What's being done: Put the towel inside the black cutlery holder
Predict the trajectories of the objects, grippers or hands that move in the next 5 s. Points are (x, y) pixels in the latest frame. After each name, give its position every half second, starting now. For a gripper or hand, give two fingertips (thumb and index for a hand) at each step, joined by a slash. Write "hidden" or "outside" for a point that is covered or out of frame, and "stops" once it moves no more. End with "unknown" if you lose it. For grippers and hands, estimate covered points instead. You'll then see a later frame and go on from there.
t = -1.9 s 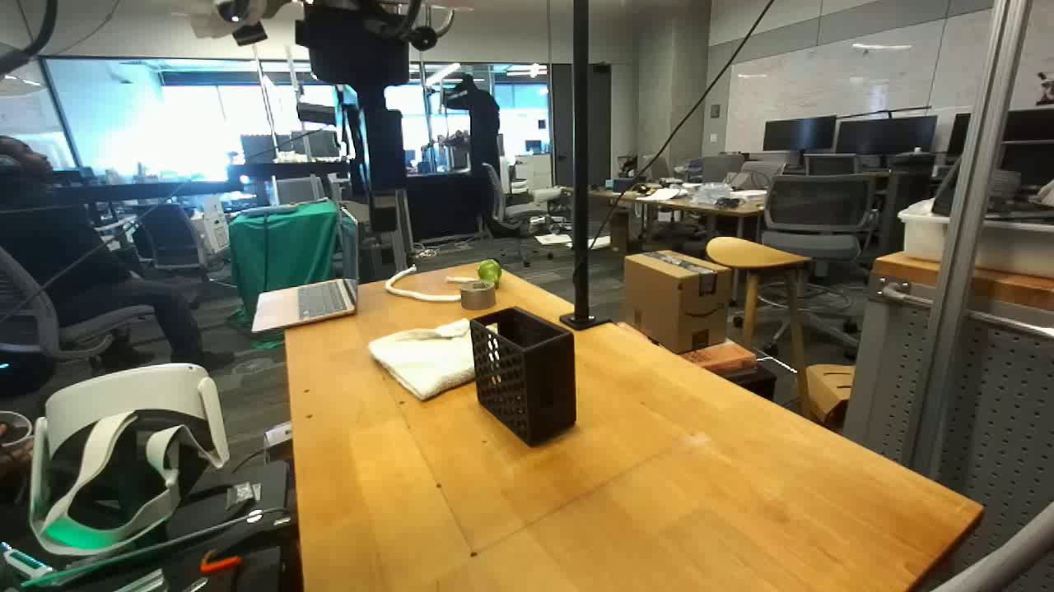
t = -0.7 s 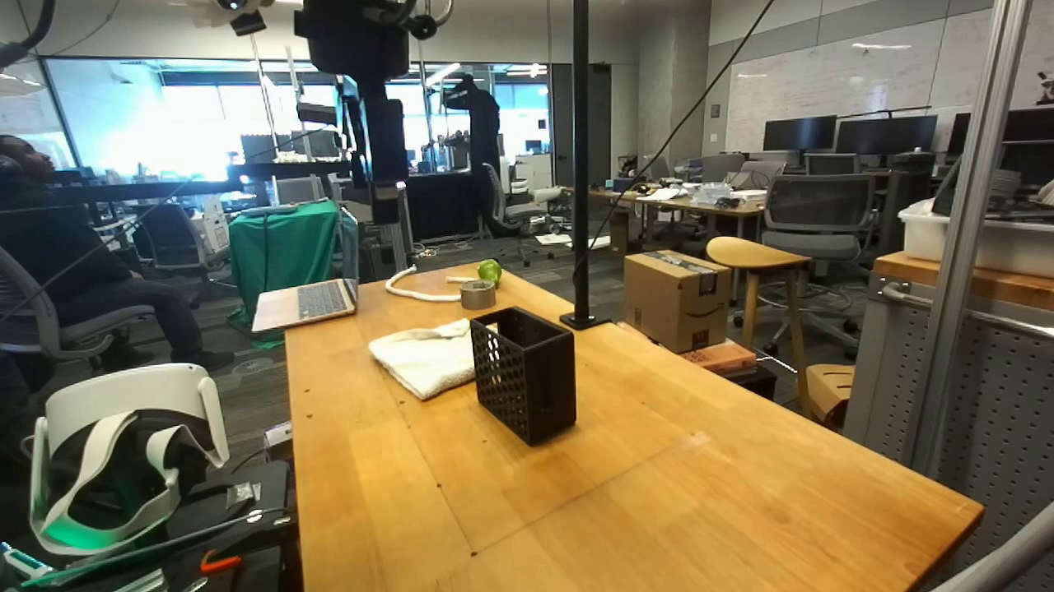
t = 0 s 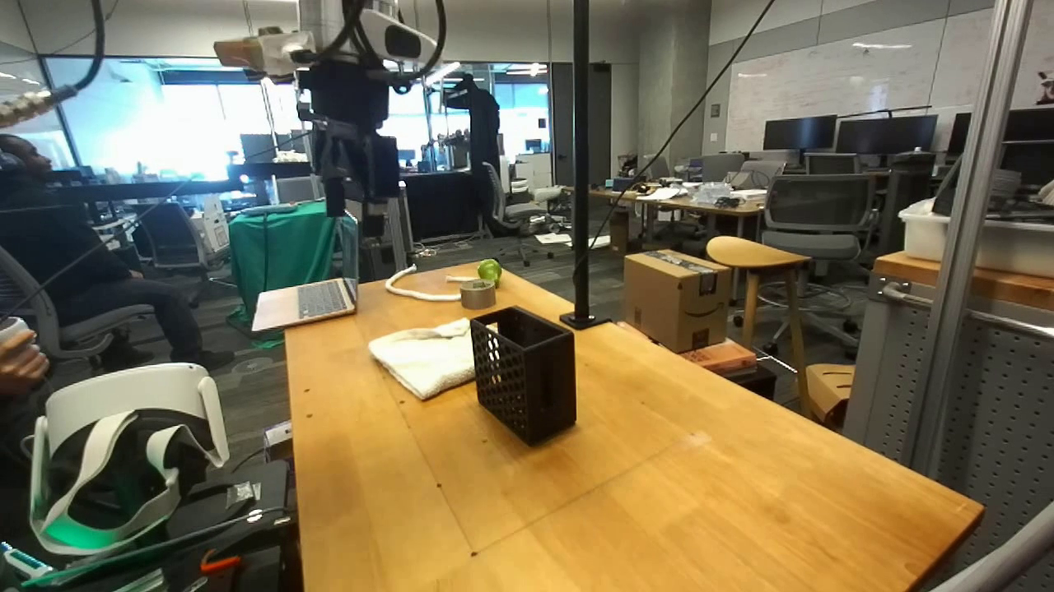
white towel: (432, 357) (432, 357) (432, 357) (432, 357) (432, 357) (432, 357) (432, 357) (432, 355) (432, 352) (433, 349) (441, 303)
human hand: (26, 332)/(43, 357) (71, 310)/(89, 331) (69, 327)/(87, 344) (25, 407)/(37, 421) (6, 437)/(16, 450) (10, 430)/(19, 443) (19, 419)/(27, 433) (19, 418)/(27, 432) (11, 429)/(18, 442) (2, 440)/(9, 452) (2, 441)/(8, 452)
gripper: (374, 237)/(339, 219) (403, 238)/(354, 239) (446, 225)/(395, 235) (449, 243)/(398, 252) (447, 251)/(396, 259) (453, 307)/(403, 316) (463, 340)/(415, 348) (473, 363)/(431, 366) (462, 365)/(446, 366) (443, 349)/(441, 349) (436, 295)/(434, 295)

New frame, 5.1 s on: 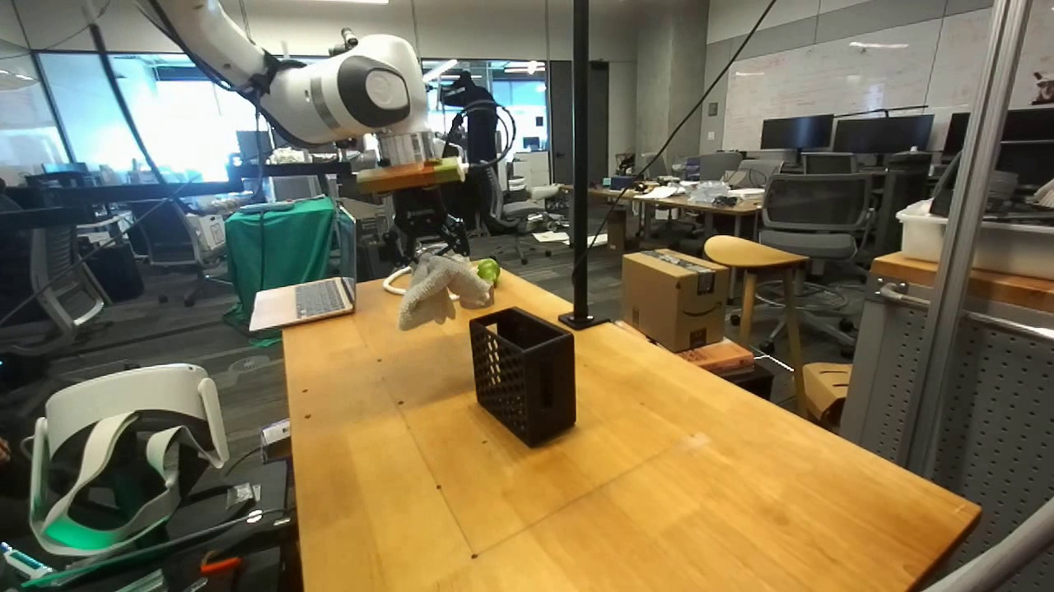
white towel: (443, 289) (452, 277) (485, 290) (502, 317) (503, 326) (499, 323) stops
black cutlery holder: (524, 375) (524, 375) (524, 375) (524, 375) (524, 375) (518, 372) (509, 366) stops
human hand: (2, 441)/(8, 452) outside (3, 449)/(13, 460) (3, 451)/(13, 462) outside outside outside (3, 442)/(10, 454) outside (3, 454)/(12, 463) (4, 465)/(13, 474)
gripper: (436, 280)/(435, 280) (458, 266)/(456, 267) (492, 279)/(491, 279) (497, 309)/(495, 308) (500, 334)/(498, 334) (501, 333)/(490, 328) (477, 283)/(444, 280) (467, 277)/(447, 278) (478, 288)/(477, 288) (499, 299)/(497, 300) (516, 333)/(514, 333)

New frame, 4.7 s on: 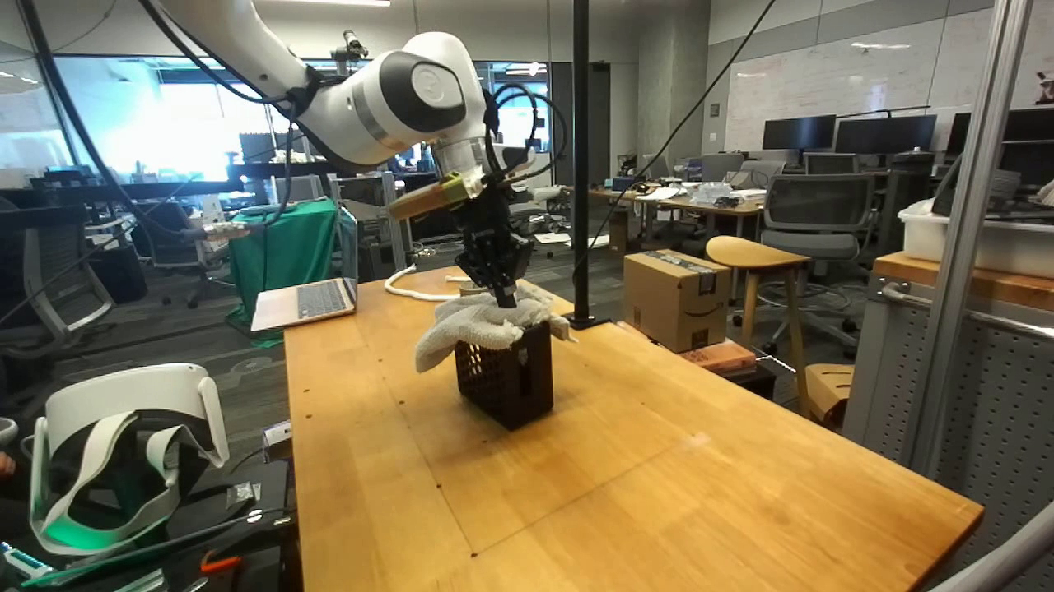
gripper: (512, 312)/(509, 312) (512, 350)/(510, 349) (499, 370)/(497, 369) (494, 370)/(492, 369) (483, 329)/(481, 329) (454, 283)/(452, 283) (418, 278)/(416, 279) (415, 322)/(413, 323) (453, 331)/(450, 332) (481, 293)/(479, 294) (493, 295)/(491, 296)

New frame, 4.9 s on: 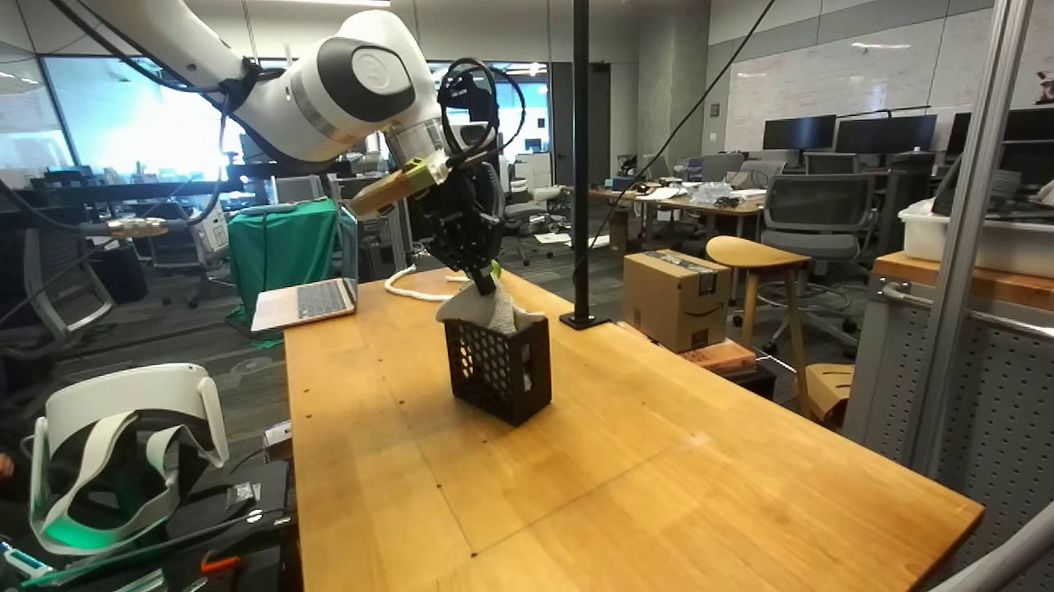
white towel: (492, 329) (491, 340) (489, 350) (489, 347) (488, 344) stops
human hand: (3, 455)/(11, 465) (2, 470)/(10, 479) (2, 483)/(8, 492) outside outside outside outside outside outside outside outside
gripper: (491, 292)/(489, 292) (493, 320)/(490, 320) (497, 371)/(495, 370) (496, 369)/(494, 368) (486, 334)/(483, 334) (442, 270)/(440, 270) (435, 299)/(433, 300) (450, 314)/(447, 315) (462, 309)/(459, 310) (465, 301)/(463, 302) (472, 310)/(469, 311)

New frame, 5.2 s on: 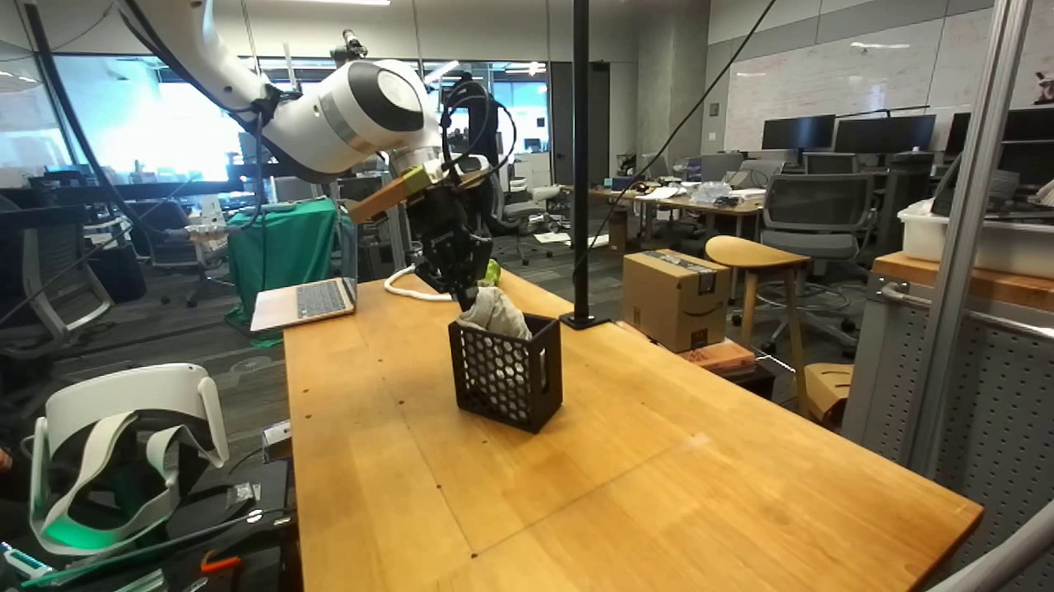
white towel: (497, 342) (508, 348) (516, 363) (513, 367) (504, 358) stops
human hand: outside (3, 454)/(12, 464) (3, 455)/(13, 467) (2, 455)/(10, 465) outside (3, 439)/(11, 452) (4, 414)/(11, 429) (3, 409)/(9, 423) (2, 433)/(10, 445) (4, 449)/(14, 459) (3, 452)/(11, 461)
gripper: (476, 314)/(473, 315) (492, 334)/(490, 334) (518, 367)/(515, 367) (517, 374)/(514, 373) (497, 354)/(494, 353) (469, 309)/(466, 310) (483, 284)/(480, 285) (504, 281)/(501, 282) (513, 303)/(511, 304) (512, 303)/(509, 304) (504, 305)/(502, 306)

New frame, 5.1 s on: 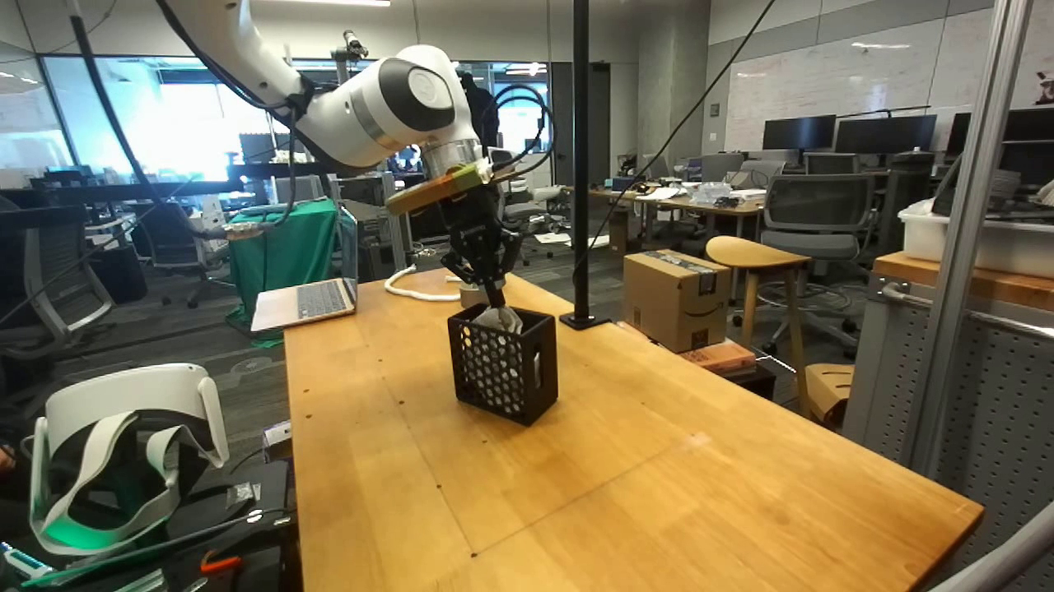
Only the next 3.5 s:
gripper: (502, 306)/(499, 306) (491, 315)/(489, 316) (495, 330)/(492, 331) (504, 357)/(501, 357) (504, 361)/(501, 360) (497, 352)/(495, 351) (472, 308)/(469, 308) (457, 275)/(444, 278)

